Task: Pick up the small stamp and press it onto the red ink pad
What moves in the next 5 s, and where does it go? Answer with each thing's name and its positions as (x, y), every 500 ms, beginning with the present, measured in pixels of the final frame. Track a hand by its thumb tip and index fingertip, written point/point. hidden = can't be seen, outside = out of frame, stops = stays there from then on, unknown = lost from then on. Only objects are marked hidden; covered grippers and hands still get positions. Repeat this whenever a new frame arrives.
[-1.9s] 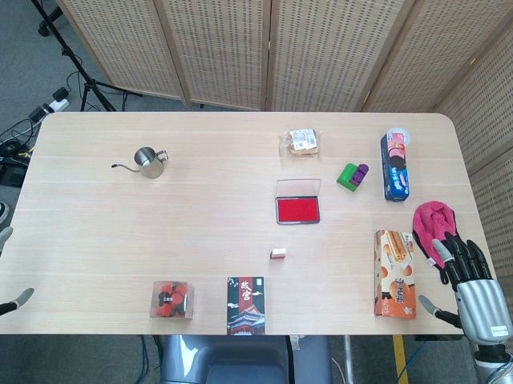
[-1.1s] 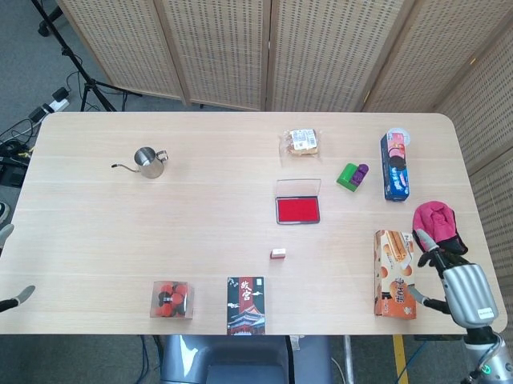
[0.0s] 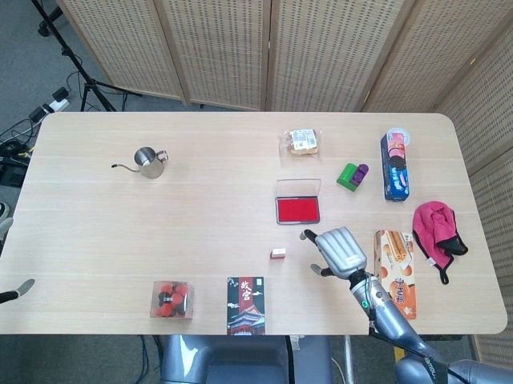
small white and red stamp: (278, 254) (278, 254) (278, 254) (278, 254) (278, 254) (278, 254) (278, 254) (277, 252) (289, 226) (299, 210) (298, 207)
left robot hand: (34, 280)/(12, 218) (34, 280)/(12, 218) (33, 279)/(12, 217) (34, 280)/(14, 218) (33, 279)/(12, 217) (34, 279)/(13, 217) (34, 279)/(13, 217) (34, 279)/(13, 217) (37, 279)/(18, 218) (42, 280)/(26, 218) (43, 278)/(26, 216)
right robot hand: (312, 266)/(301, 238) (290, 263)/(281, 242) (285, 262)/(275, 242) (282, 260)/(273, 243) (279, 258)/(270, 244) (278, 257)/(273, 246) (278, 257)/(274, 247) (278, 255)/(274, 246) (290, 230)/(287, 221) (300, 214)/(297, 205) (299, 210)/(296, 202)

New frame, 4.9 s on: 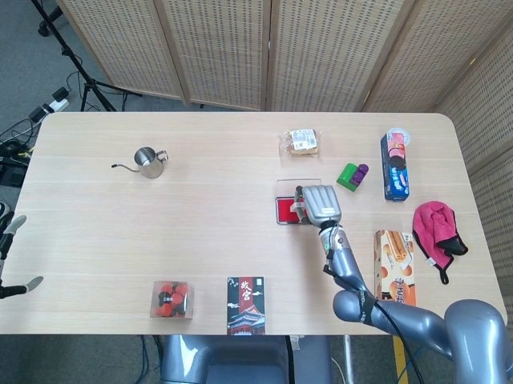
small white and red stamp: (297, 207) (299, 207) (300, 208) (300, 209) (300, 208) (299, 207) (299, 215) (305, 232) (307, 239) stops
left robot hand: (42, 278)/(26, 216) (43, 277)/(27, 216) (43, 277)/(28, 216) (44, 278)/(28, 216) (43, 278)/(27, 217) (43, 279)/(27, 217) (44, 281)/(29, 219) (46, 283)/(32, 221) stops
right robot hand: (299, 210)/(296, 202) (300, 210)/(297, 202) (300, 211)/(298, 203) (299, 211)/(297, 204) (299, 211)/(298, 204) (299, 209)/(297, 202) (301, 218)/(298, 209) (307, 235)/(304, 227) (309, 242)/(305, 232) (311, 247)/(306, 233) (313, 249)/(307, 232)

